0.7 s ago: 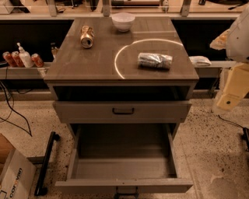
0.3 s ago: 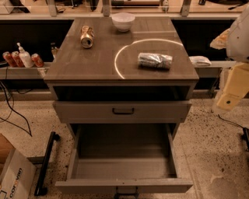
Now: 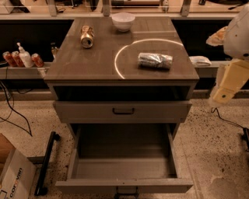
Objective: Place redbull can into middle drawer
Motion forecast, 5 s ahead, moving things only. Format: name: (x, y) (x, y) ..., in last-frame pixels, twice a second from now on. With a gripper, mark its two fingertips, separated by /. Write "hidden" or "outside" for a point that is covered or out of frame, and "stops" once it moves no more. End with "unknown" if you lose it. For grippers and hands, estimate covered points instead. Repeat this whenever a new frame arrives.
silver Red Bull can: (155, 61) (155, 61) (155, 61) (155, 61) (155, 61) (155, 61) (156, 60) (157, 60) (163, 58) (170, 59) (172, 70)
robot gripper: (212, 105)/(212, 96) (197, 90)/(197, 81) (185, 80)/(185, 71) (175, 73)/(174, 64) (167, 73)/(167, 61) (163, 72)/(163, 60) (163, 69)/(162, 58) (163, 66)/(162, 56) (170, 65)/(169, 53) (180, 67)/(178, 52) (182, 81)/(181, 63)

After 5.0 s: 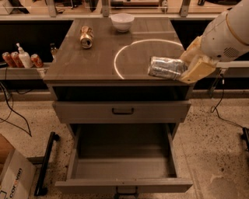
silver Red Bull can: (172, 70) (163, 101) (157, 124) (155, 128) (153, 133) (149, 137) (146, 140) (142, 143) (141, 146) (140, 151) (141, 155)
robot gripper: (182, 81)/(181, 63) (173, 111)/(172, 96) (165, 133)/(164, 120) (163, 137)/(163, 124) (159, 141)/(160, 129) (155, 145)/(156, 134) (151, 148)/(152, 137) (146, 151)/(149, 140) (144, 154)/(148, 144) (143, 158)/(147, 148) (143, 161)/(147, 152)

